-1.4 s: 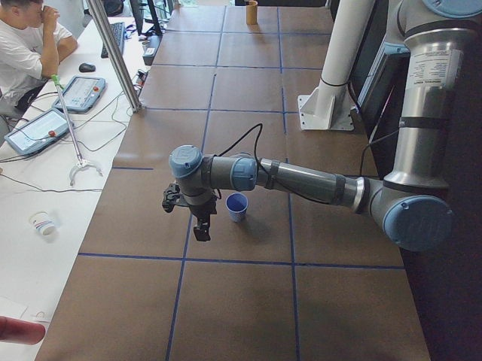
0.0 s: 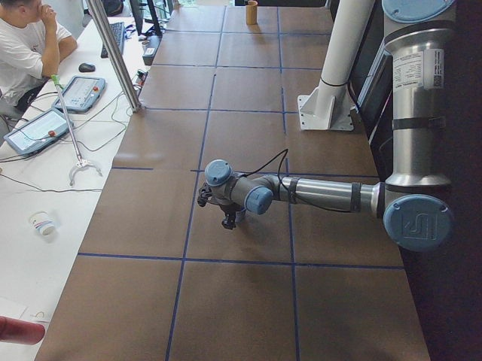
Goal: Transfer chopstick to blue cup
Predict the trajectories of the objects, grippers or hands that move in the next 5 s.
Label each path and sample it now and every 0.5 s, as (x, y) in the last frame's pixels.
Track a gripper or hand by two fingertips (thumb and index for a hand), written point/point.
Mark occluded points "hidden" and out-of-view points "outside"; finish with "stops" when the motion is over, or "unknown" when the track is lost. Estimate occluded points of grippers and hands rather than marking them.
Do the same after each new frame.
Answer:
blue cup: (236, 208) (230, 184) (231, 143) (236, 112) (240, 107) (243, 104) stops
human hand: (41, 11)/(43, 6) (43, 13)/(45, 8) (41, 14)/(43, 8) (37, 13)/(39, 6) (35, 11)/(36, 4) (32, 11)/(32, 3) (31, 11)/(29, 4) stops
robot's left gripper: (234, 226)/(240, 210) (231, 205)/(231, 204) (226, 147)/(226, 146) (241, 111)/(241, 110) (243, 107)/(243, 106) (246, 107)/(246, 106) (247, 107)/(247, 106) (249, 108)/(248, 104) (250, 103)/(249, 88) stops

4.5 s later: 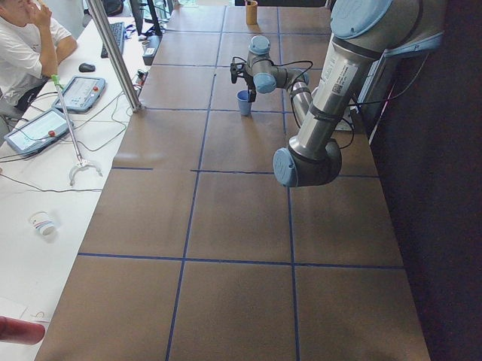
robot's right gripper: (248, 8)/(247, 3) (251, 7)/(247, 1) (250, 6)/(245, 0) (246, 5)/outside (246, 6)/(241, 1) (244, 6)/(242, 4) (242, 2)/(241, 2) outside outside outside outside

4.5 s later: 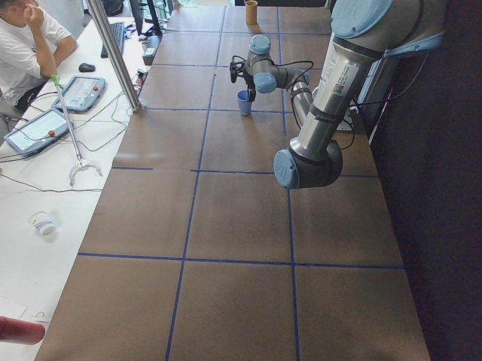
human hand: (26, 15)/(27, 8) (26, 15)/(27, 8) (26, 15)/(28, 8) (26, 14)/(28, 8) (27, 15)/(29, 8) (27, 16)/(29, 10) (18, 20)/(20, 14) stops
robot's left gripper: (249, 101)/(247, 85) (245, 100)/(244, 84) (239, 97)/(238, 80) (235, 99)/(234, 81) (226, 104)/(225, 86) (213, 105)/(212, 86) (205, 108)/(204, 89) (200, 123)/(201, 104) (191, 162)/(198, 143) (173, 215)/(187, 193) (171, 246)/(187, 223)
robot's right gripper: outside outside (215, 7)/(215, 7) (218, 37)/(218, 37) (225, 55)/(225, 55) (233, 67)/(233, 67) (239, 79)/(239, 78) (234, 66)/(236, 64) (224, 36)/(226, 34) (227, 11)/(226, 5) (237, 3)/outside

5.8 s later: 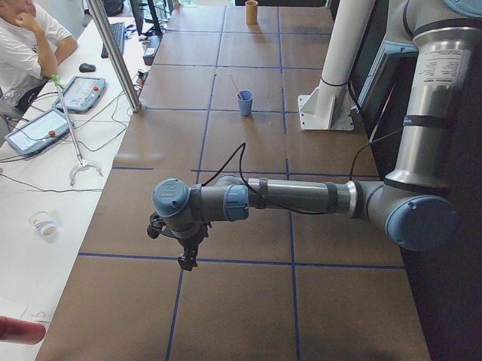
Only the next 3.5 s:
robot's left gripper: (198, 265)/(208, 238) (208, 265)/(218, 238) (203, 257)/(212, 231) (195, 253)/(206, 227) (194, 253)/(205, 228) (207, 256)/(214, 229) (209, 252)/(216, 226) (206, 250)/(214, 224)
robot's right gripper: (249, 3)/outside (248, 0)/outside (248, 0)/outside (254, 0)/outside (259, 2)/outside (260, 3)/outside (258, 4)/outside (254, 4)/outside

